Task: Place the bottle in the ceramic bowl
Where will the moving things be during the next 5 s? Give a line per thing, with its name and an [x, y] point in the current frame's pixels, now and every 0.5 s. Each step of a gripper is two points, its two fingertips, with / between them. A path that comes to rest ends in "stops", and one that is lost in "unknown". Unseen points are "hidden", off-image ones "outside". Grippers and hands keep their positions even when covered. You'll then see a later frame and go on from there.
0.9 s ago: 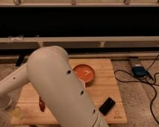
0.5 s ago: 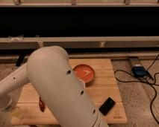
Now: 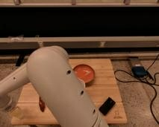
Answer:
robot's right gripper: [22, 120]/[13, 105] [22, 120]/[13, 105] [22, 120]/[13, 105] [23, 118]/[15, 103] [36, 104]/[32, 89] [48, 91]/[45, 75] [55, 83]/[51, 67] [58, 79]/[52, 65] [59, 77]/[52, 63] [64, 68]/[55, 55] [58, 66]/[46, 56]

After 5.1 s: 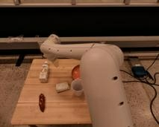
small white bottle: [44, 73] [44, 73] [44, 73] [44, 73] [45, 73] [46, 69] [52, 65] [61, 62] [71, 63] [80, 66] [82, 68]
robot's right gripper: [56, 67]/[44, 57] [51, 70]/[36, 65] [49, 71]/[35, 69] [50, 73]/[35, 73] [48, 74]/[42, 74] [46, 73]/[45, 73] [50, 67]/[49, 67] [61, 65]/[60, 64] [70, 64]/[70, 64] [82, 68]/[75, 65] [87, 71]/[75, 65]

